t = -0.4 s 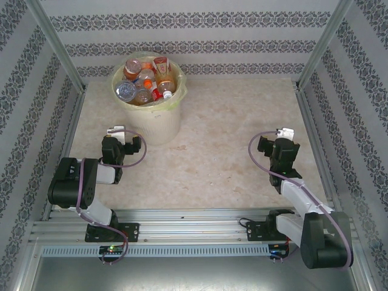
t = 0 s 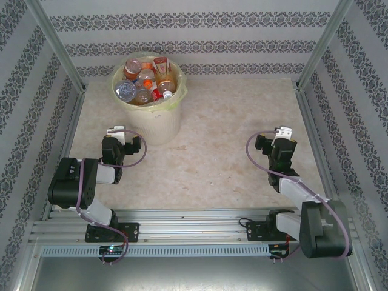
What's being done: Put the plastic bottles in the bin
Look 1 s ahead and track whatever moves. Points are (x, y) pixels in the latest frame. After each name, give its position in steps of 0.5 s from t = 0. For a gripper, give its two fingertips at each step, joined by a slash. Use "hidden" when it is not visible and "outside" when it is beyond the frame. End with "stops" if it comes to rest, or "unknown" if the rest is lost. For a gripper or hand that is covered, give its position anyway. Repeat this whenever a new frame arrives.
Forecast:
robot's right gripper: (264, 134)/(285, 139) (262, 133)/(283, 137) (252, 133)/(273, 134)

